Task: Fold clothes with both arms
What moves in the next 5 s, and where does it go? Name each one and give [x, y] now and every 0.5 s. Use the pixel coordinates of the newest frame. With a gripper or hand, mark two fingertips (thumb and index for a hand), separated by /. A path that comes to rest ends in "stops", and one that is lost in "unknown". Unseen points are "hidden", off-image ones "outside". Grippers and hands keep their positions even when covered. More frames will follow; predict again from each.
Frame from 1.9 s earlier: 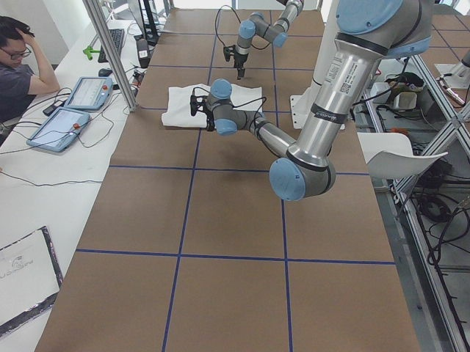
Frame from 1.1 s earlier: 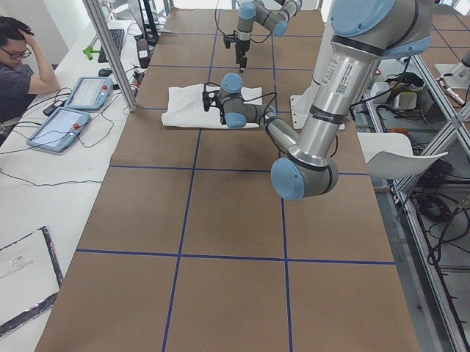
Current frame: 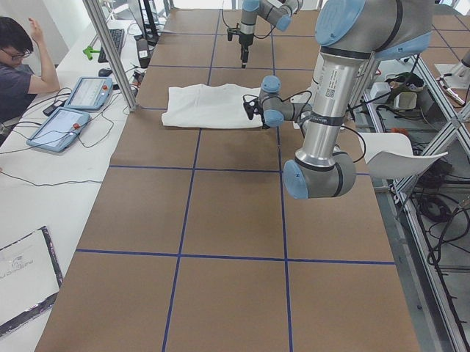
person's hand: [31, 29]/[29, 18] [23, 31]/[21, 21] [14, 33]/[13, 24] [12, 34]/[11, 24] [11, 34]/[10, 25] [10, 34]/[10, 26] [14, 36]/[14, 29] [19, 39]/[20, 31] [24, 43]/[26, 36] [30, 52]/[33, 46] [36, 60]/[40, 56]
robot's left gripper: [263, 128]/[257, 115] [262, 127]/[258, 116] [261, 126]/[257, 117] [259, 124]/[257, 119] [258, 121]/[258, 121] [258, 120]/[258, 119] [258, 118]/[258, 117] stops
robot's right gripper: [244, 68]/[243, 60] [244, 69]/[243, 61] [243, 69]/[243, 61] [243, 70]/[242, 61] [243, 70]/[242, 62] [245, 72]/[245, 64] [253, 83]/[259, 75] [252, 89]/[262, 83] [252, 95]/[262, 88] stops

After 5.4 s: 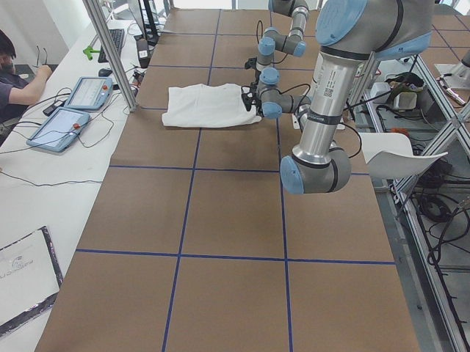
white folded shirt: [213, 106] [213, 106] [213, 106] [214, 106] [215, 105] [216, 104] [228, 105] [233, 107] [237, 108] [238, 109] [234, 109]
robot's left gripper: [258, 114]/[257, 114] [258, 115]/[257, 114] [257, 115]/[257, 115] [257, 115]/[257, 115] [258, 115]/[257, 114] [259, 109]/[259, 109] [270, 100]/[270, 100] [287, 98]/[287, 97] [289, 98]/[289, 97] [265, 96]/[265, 96] [243, 99]/[243, 98]
robot's right gripper: [255, 96]/[264, 89] [256, 97]/[264, 90] [256, 97]/[264, 91] [258, 95]/[260, 94] [258, 94]/[259, 93] [258, 90]/[258, 90] [266, 86]/[266, 86] [284, 84]/[284, 84] [278, 83]/[278, 83] [259, 79]/[259, 79] [244, 78]/[245, 78]

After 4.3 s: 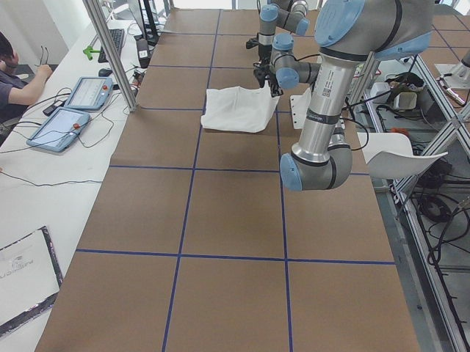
white folded shirt: [239, 109] [235, 109] [232, 109] [230, 109] [228, 109] [225, 109] stops
robot's left gripper: [276, 97]/[276, 97] [250, 97]/[250, 96] [238, 103]/[237, 102] [230, 106]/[230, 105] [221, 108]/[221, 108] [216, 112]/[216, 111] [214, 110]/[214, 110] [213, 114]/[209, 106] [206, 118]/[199, 106] [200, 125]/[193, 111] [199, 126]/[192, 111]
robot's right gripper: [266, 80]/[267, 80] [249, 79]/[249, 78] [237, 79]/[238, 79] [229, 85]/[230, 85] [224, 85]/[224, 85] [218, 89]/[219, 88] [216, 88]/[217, 87] [210, 89]/[219, 85] [215, 92]/[224, 87] [224, 101]/[229, 93] [220, 108]/[222, 98]

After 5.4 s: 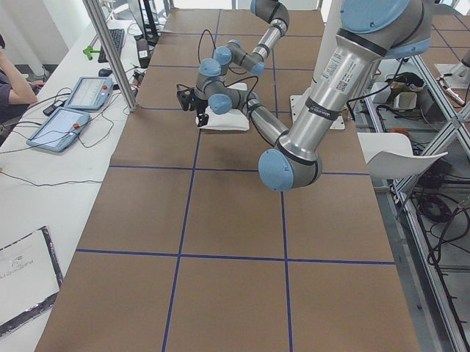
robot's left gripper: [199, 126]/[192, 111] [196, 127]/[190, 111] [182, 138]/[181, 122] [164, 168]/[170, 150] [163, 210]/[177, 191] [178, 230]/[191, 209] [193, 249]/[202, 225] [201, 263]/[208, 237] [201, 260]/[208, 233] [200, 257]/[207, 231] [199, 255]/[207, 229]
robot's right gripper: [210, 108]/[212, 97] [200, 102]/[202, 92] [193, 78]/[195, 69] [201, 45]/[201, 37] [220, 22]/[218, 14] [229, 18]/[228, 12] [231, 18]/[231, 13] [231, 15]/[232, 10] [233, 13]/[234, 9] [235, 9]/[236, 3] [237, 4]/outside

